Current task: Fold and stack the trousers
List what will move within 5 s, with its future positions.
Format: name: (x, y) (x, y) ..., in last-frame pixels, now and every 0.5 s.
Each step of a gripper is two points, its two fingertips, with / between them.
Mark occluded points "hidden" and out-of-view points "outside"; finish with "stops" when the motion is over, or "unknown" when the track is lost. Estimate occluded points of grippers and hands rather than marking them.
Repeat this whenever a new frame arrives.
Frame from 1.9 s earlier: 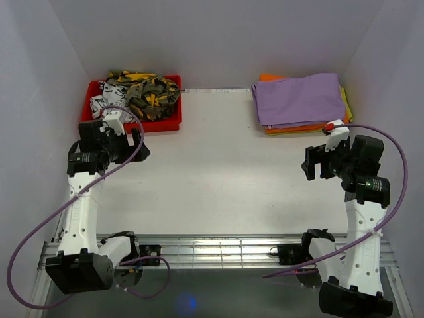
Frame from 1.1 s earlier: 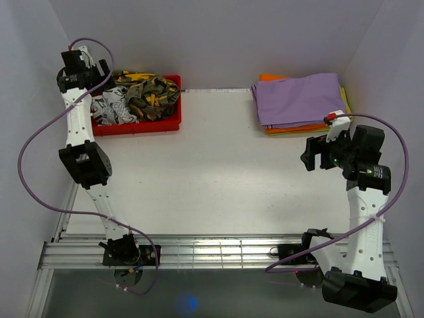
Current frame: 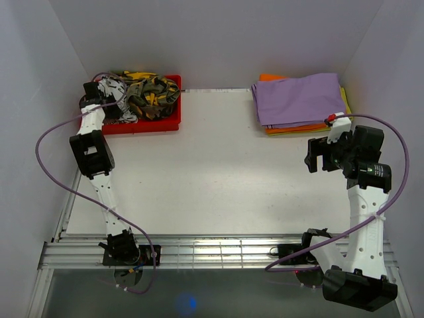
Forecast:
newspaper-print trousers: (113, 101) (101, 62) (105, 28) (178, 121) (210, 162) (211, 162) (211, 163) (211, 164) (204, 156) (201, 168) (202, 173)
robot's left gripper: (123, 114)/(123, 114) (108, 67)/(108, 67) (108, 21)/(109, 21) (194, 134)/(194, 134) (199, 154)/(199, 154) (177, 146)/(182, 141) (175, 133)/(187, 142) (199, 154)/(214, 162) (198, 160)/(198, 160) (146, 144)/(146, 144) (110, 142)/(120, 144)
robot's right gripper: (306, 159)/(329, 154) (305, 157)/(328, 151) (301, 153)/(323, 146) (299, 155)/(320, 147) (281, 169)/(296, 160) (245, 174)/(257, 160) (235, 180)/(242, 171) (236, 169)/(236, 169) (246, 167)/(246, 167) (292, 171)/(292, 171) (303, 186)/(303, 186)

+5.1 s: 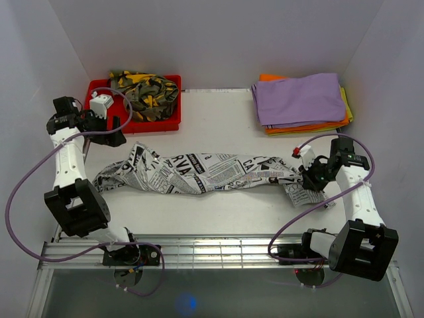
newspaper-print trousers: (203, 174) (203, 174) (208, 172) (194, 182) (191, 187) (199, 187) (200, 187) (202, 183) (207, 176) stops
robot's left gripper: (109, 135)/(126, 140) (135, 142)/(151, 147) (138, 146)/(138, 146) (94, 125)/(94, 125) (101, 134)/(101, 134) (105, 139)/(105, 139) (106, 143)/(107, 143) (108, 148)/(108, 148) (105, 134)/(106, 134) (99, 147)/(115, 142) (108, 183)/(124, 181)
robot's right gripper: (304, 186)/(304, 186) (306, 187)/(306, 187) (313, 186)/(313, 186) (342, 191)/(342, 191) (336, 211)/(336, 211) (343, 184)/(353, 165) (314, 184)/(324, 174) (318, 189)/(319, 189) (327, 150)/(327, 150) (322, 158)/(337, 146) (315, 217)/(325, 205)

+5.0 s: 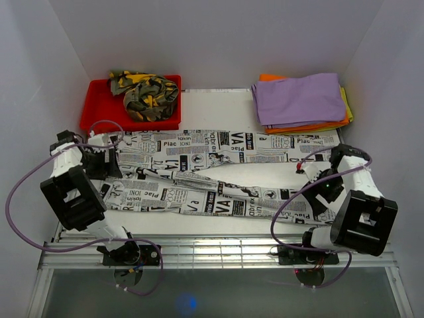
robot's left gripper: (106, 178)/(122, 176) (109, 187)/(124, 186) (110, 190)/(125, 188) (111, 191)/(126, 189) (110, 192)/(124, 189) (115, 194)/(115, 194) (107, 195)/(107, 195) (88, 192)/(100, 188) (127, 165)/(137, 167) (147, 175)/(152, 176) (149, 163)/(157, 165)
robot's right gripper: (315, 214)/(326, 201) (313, 196)/(325, 184) (327, 207)/(341, 196) (339, 226)/(355, 218) (349, 227)/(354, 223) (365, 180)/(365, 180) (350, 212)/(350, 211) (360, 200)/(368, 183) (327, 208)/(333, 198) (333, 201)/(333, 201) (325, 160)/(327, 158)

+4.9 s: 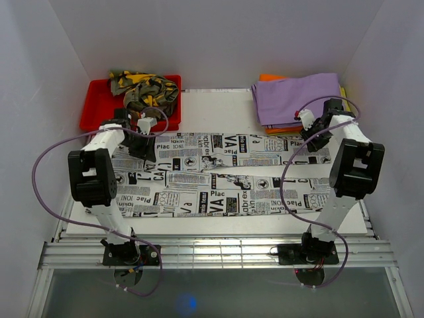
newspaper-print trousers: (209, 176) (210, 186) (210, 191) (209, 191) (209, 191) (209, 191) (210, 187) (210, 178) (208, 187) (207, 189) (207, 185)
robot's left gripper: (147, 159)/(156, 161) (143, 176)/(151, 178) (130, 157)/(147, 162) (96, 127)/(111, 128) (99, 136)/(111, 141) (104, 145)/(110, 151) (107, 145)/(107, 145) (102, 124)/(102, 124) (92, 151)/(92, 151) (94, 176)/(94, 176) (77, 148)/(77, 148)
robot's right gripper: (310, 151)/(313, 149) (312, 175)/(313, 174) (311, 172)/(321, 161) (318, 163)/(326, 154) (322, 173)/(327, 165) (326, 173)/(327, 171) (326, 168)/(326, 168) (334, 149)/(334, 149) (334, 194)/(334, 194) (331, 207)/(331, 207) (339, 188)/(339, 188)

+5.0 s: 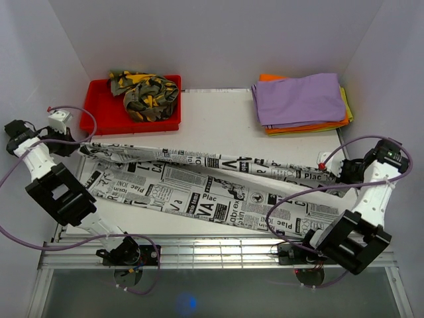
newspaper-print trousers: (207, 185) (199, 194) (205, 187) (206, 187) (206, 187) (207, 187) (215, 185) (211, 187) stops
robot's left gripper: (79, 145)/(79, 145) (90, 193)/(90, 193) (96, 186)/(101, 188) (79, 158)/(92, 167) (113, 164)/(124, 170) (114, 180)/(123, 183) (113, 180)/(122, 182) (115, 183)/(116, 183) (114, 183)/(114, 183) (127, 171)/(130, 175) (139, 201)/(139, 202)
robot's right gripper: (341, 180)/(341, 180) (329, 227)/(329, 227) (346, 208)/(349, 196) (363, 203)/(374, 182) (340, 196)/(347, 178) (348, 203)/(350, 196) (353, 191)/(353, 191) (356, 129)/(356, 129) (353, 200)/(353, 200) (359, 190)/(359, 190) (355, 207)/(355, 207)

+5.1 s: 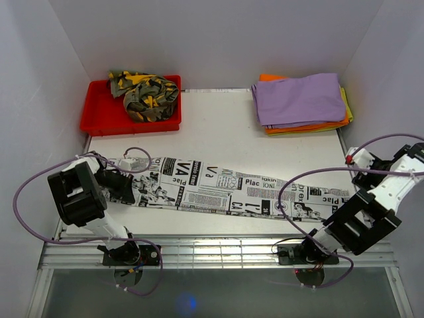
newspaper-print trousers: (210, 187) (210, 187) (210, 187) (210, 187) (210, 187) (210, 187) (210, 187) (210, 184) (210, 178) stops
robot's right gripper: (364, 193)/(372, 179) (340, 200)/(351, 193) (332, 197)/(332, 197) (245, 184)/(248, 170) (238, 178)/(245, 163) (228, 183)/(233, 176) (226, 190)/(233, 185) (231, 178)/(232, 177) (242, 169)/(242, 169) (317, 173)/(331, 165) (293, 169)/(305, 170)

